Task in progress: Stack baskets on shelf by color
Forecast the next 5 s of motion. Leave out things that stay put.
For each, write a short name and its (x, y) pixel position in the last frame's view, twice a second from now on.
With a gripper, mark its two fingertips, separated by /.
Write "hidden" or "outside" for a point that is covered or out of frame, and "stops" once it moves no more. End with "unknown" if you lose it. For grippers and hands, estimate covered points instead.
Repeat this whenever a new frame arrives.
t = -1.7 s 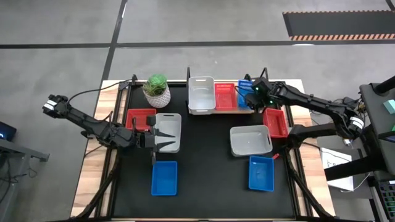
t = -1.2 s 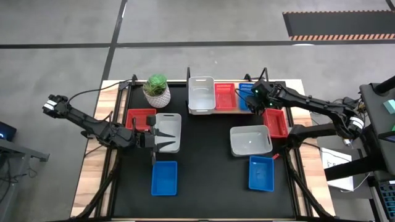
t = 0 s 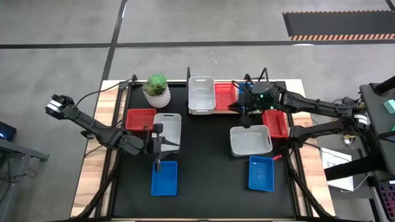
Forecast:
left gripper: (180, 146)/(179, 150) (179, 146)/(178, 151) (176, 149)/(174, 154) (161, 151)/(160, 155) (152, 151)/(151, 156) (152, 151)/(151, 156) (153, 152)/(152, 157) (167, 149)/(165, 155) (172, 147)/(170, 156) (170, 148)/(168, 157) (166, 151)/(166, 157)
right gripper: (228, 106)/(228, 110) (227, 113)/(228, 117) (221, 116)/(221, 119) (214, 116)/(215, 120) (207, 119)/(208, 123) (199, 123)/(200, 127) (193, 127)/(194, 132) (200, 129)/(201, 134) (202, 121)/(203, 126) stops

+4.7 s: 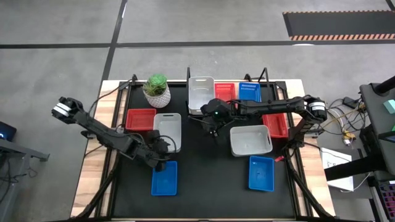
white plastic basket: (167, 133) (166, 135) (169, 138) (177, 139) (175, 139) (174, 139) (173, 139) (173, 139) (174, 139) (177, 137) (178, 137)
left gripper: (168, 149)/(167, 157) (165, 152)/(165, 157) (164, 155)/(164, 158) (167, 155)/(166, 158) (166, 154)/(165, 160) (162, 155)/(160, 162) (159, 155)/(156, 164) (158, 152)/(155, 161) (158, 148)/(156, 155) (160, 140)/(159, 145) (160, 136)/(160, 141)
right gripper: (200, 120)/(201, 126) (199, 121)/(201, 126) (199, 121)/(200, 127) (200, 121)/(201, 127) (201, 120)/(202, 125) (199, 115)/(200, 120) (195, 110)/(196, 117) (192, 111)/(193, 116) (191, 113)/(192, 116) (195, 117)/(196, 120) (196, 119)/(197, 121)

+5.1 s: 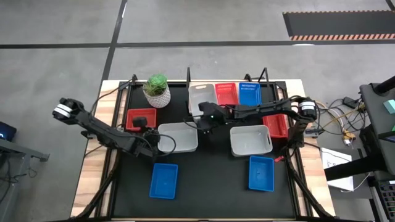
white plastic basket: (203, 102) (202, 98) (202, 94) stops
white plastic basket: (178, 137) (178, 137) (178, 137) (178, 138) (178, 138) (178, 138) (178, 137) (178, 137) (179, 136) (186, 132) (198, 123)
left gripper: (160, 136)/(160, 141) (160, 136)/(159, 141) (159, 136)/(159, 146) (158, 141)/(157, 150) (159, 145)/(158, 153) (159, 143)/(158, 151) (158, 138)/(158, 147) (157, 134)/(157, 143) (155, 132)/(157, 141) (155, 126)/(157, 134) (157, 120)/(160, 125)
right gripper: (196, 119)/(197, 121) (195, 114)/(196, 117) (194, 109)/(195, 115) (196, 118)/(197, 125) (197, 127)/(198, 134) (197, 130)/(198, 137) (196, 132)/(198, 138) (196, 134)/(197, 140) (197, 137)/(198, 140) (200, 140)/(201, 142) (208, 137)/(210, 139)

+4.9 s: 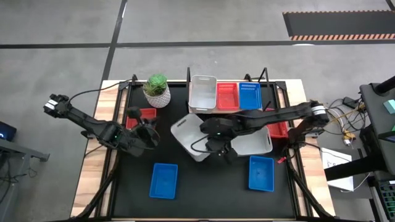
white plastic basket: (194, 137) (209, 83) (206, 82) (204, 83) (204, 86) (204, 88) stops
left gripper: (156, 120)/(159, 125) (161, 121)/(163, 123) (162, 123)/(163, 125) (162, 124)/(163, 126) (162, 124)/(163, 126) (162, 124)/(163, 126) (162, 124)/(163, 126) (163, 125)/(164, 127) (164, 127)/(165, 129) (167, 129)/(168, 132) (171, 133)/(172, 136)
right gripper: (207, 147)/(209, 149) (209, 105)/(210, 108) (206, 101)/(206, 104) (204, 100)/(204, 102) (204, 102)/(204, 105) (204, 103)/(205, 107) (205, 103)/(206, 109) (210, 107)/(211, 114) (215, 112)/(216, 119) (219, 116)/(219, 124) (219, 122)/(220, 129)

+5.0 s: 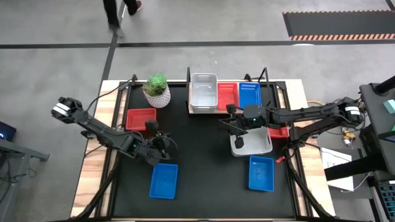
red perforated basket: (141, 119) (141, 119) (141, 119) (141, 119) (143, 118) (147, 116) (182, 134) (183, 134) (183, 134) (183, 134) (192, 134)
left gripper: (171, 133)/(172, 136) (171, 133)/(172, 136) (156, 124)/(156, 133) (153, 121)/(156, 125) (152, 120)/(155, 122) (152, 124)/(154, 126) (172, 135)/(172, 138) (172, 134)/(173, 139) (173, 131)/(173, 140) (168, 126)/(168, 135) (166, 122)/(167, 130)
right gripper: (219, 122)/(220, 129) (218, 123)/(220, 131) (217, 124)/(220, 131) (218, 124)/(221, 130) (219, 123)/(222, 130) (219, 123)/(222, 130) (220, 125)/(223, 132) (215, 128)/(218, 134) (195, 133)/(197, 140) (190, 135)/(195, 140) (199, 134)/(203, 137)

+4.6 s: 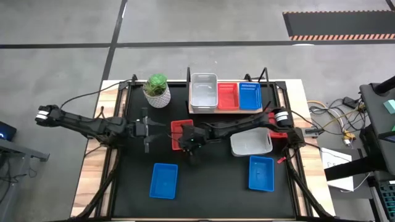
red perforated basket: (183, 134) (194, 134) (206, 133) (229, 96) (228, 94) (227, 94) stops
left gripper: (167, 125)/(167, 134) (166, 121)/(167, 129) (165, 117)/(167, 125) (166, 117)/(168, 125) (166, 117)/(168, 125) (166, 116)/(168, 124) (167, 117)/(169, 124) (167, 117)/(169, 125) (168, 118)/(170, 125) (171, 124)/(172, 131) (175, 144)/(174, 151)
right gripper: (189, 136)/(195, 139) (202, 133)/(206, 136) (214, 131)/(216, 133) (238, 102)/(239, 104) (236, 99)/(238, 101) (235, 99)/(237, 101) (233, 99)/(237, 101) (232, 97)/(237, 101) (229, 99)/(234, 105) (223, 116)/(225, 122) (225, 122)/(227, 128)

